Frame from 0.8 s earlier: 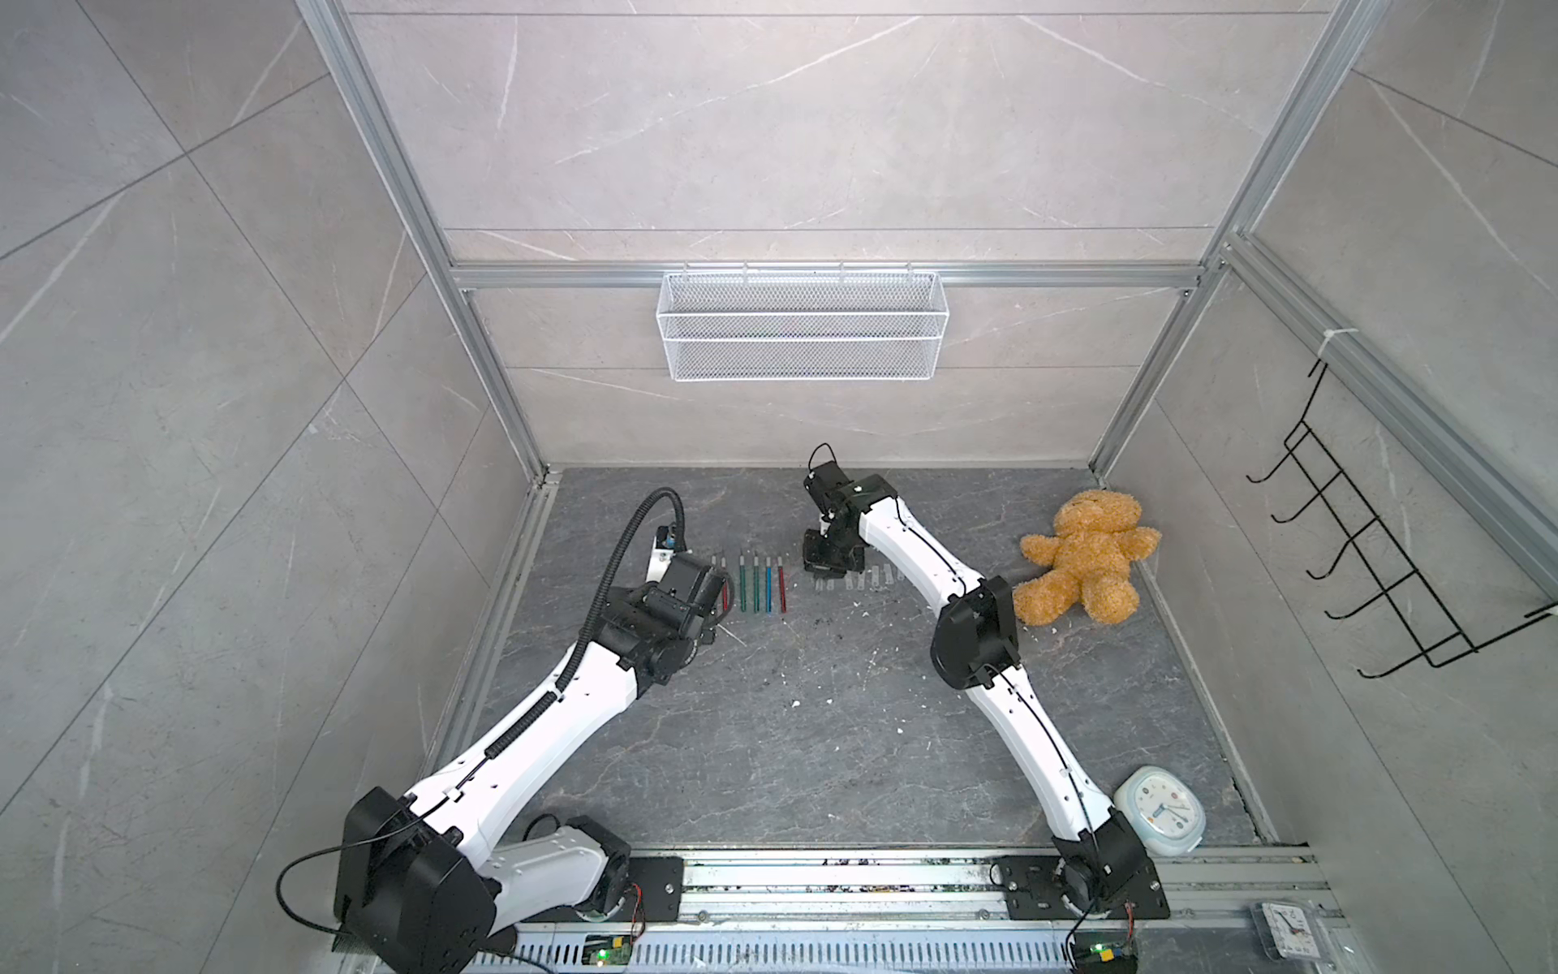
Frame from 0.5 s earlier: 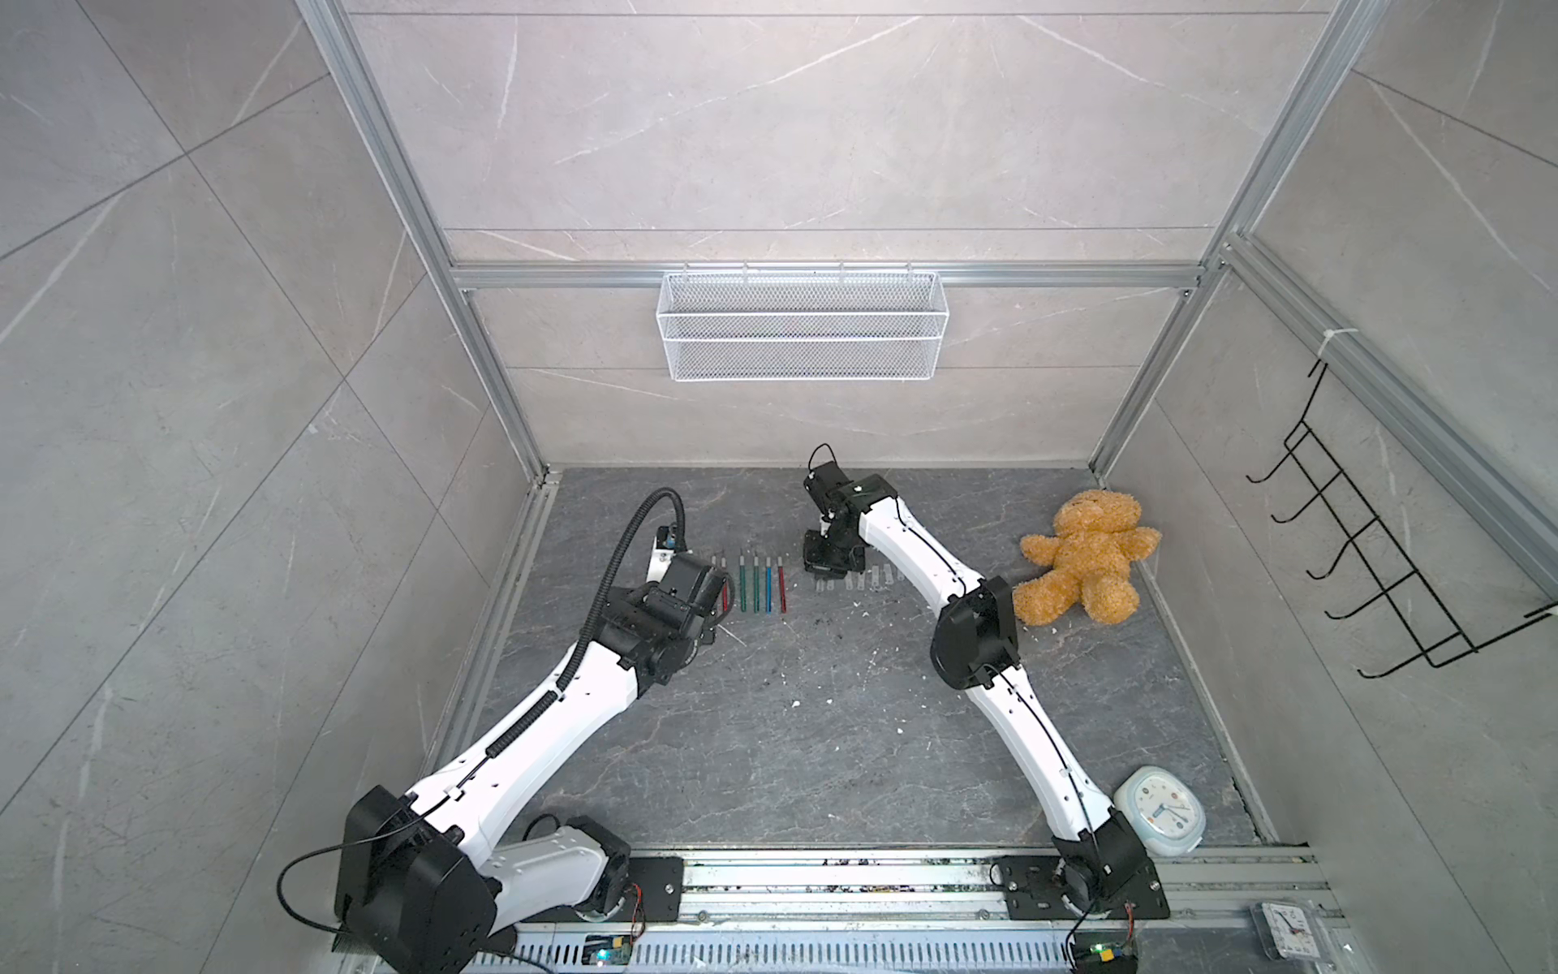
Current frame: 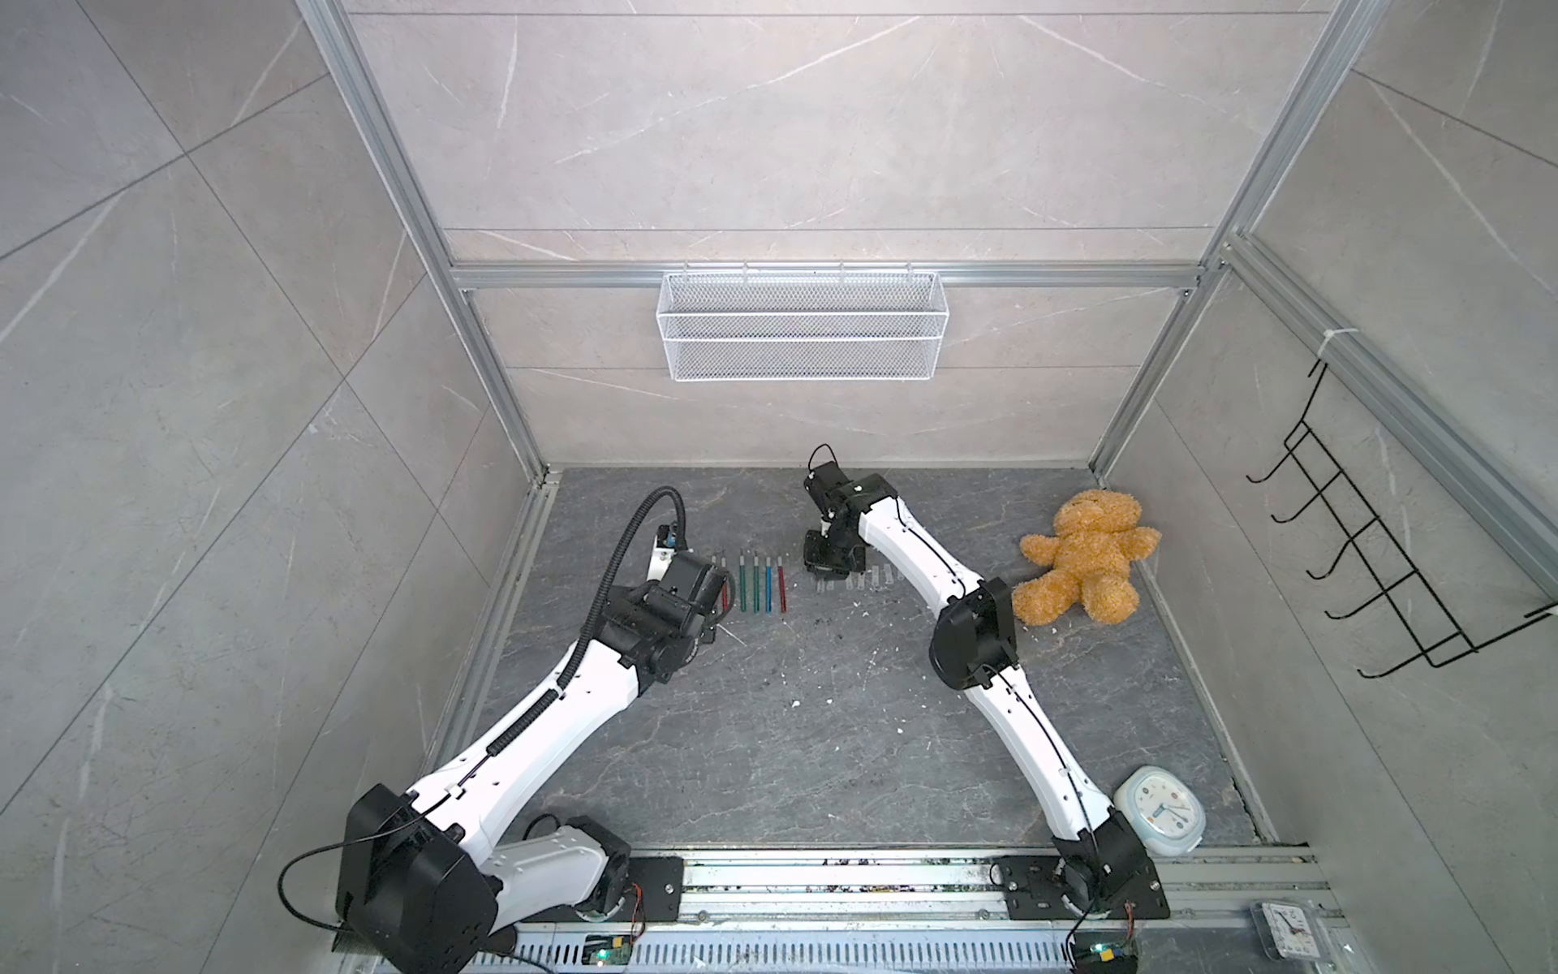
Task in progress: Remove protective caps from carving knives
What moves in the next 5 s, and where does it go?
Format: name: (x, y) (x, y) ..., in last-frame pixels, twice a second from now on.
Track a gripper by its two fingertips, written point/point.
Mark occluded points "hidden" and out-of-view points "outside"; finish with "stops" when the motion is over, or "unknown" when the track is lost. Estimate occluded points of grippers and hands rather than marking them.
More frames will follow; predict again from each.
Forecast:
robot's left gripper: (622, 602)/(690, 605) (622, 602)/(690, 604) (622, 602)/(690, 604) (622, 602)/(690, 604) (625, 601)/(693, 602) (626, 603)/(694, 602) (622, 607)/(691, 605) (621, 615)/(689, 613) (621, 616)/(689, 614) (621, 624)/(688, 624) (588, 627)/(652, 614)
robot's right gripper: (817, 576)/(825, 578) (813, 569)/(825, 572) (808, 557)/(828, 561) (806, 483)/(850, 492) (853, 450)/(917, 455) (928, 484)/(1000, 485) (983, 561)/(1054, 567) (1015, 579)/(1082, 591) (1000, 587)/(1063, 596) stops

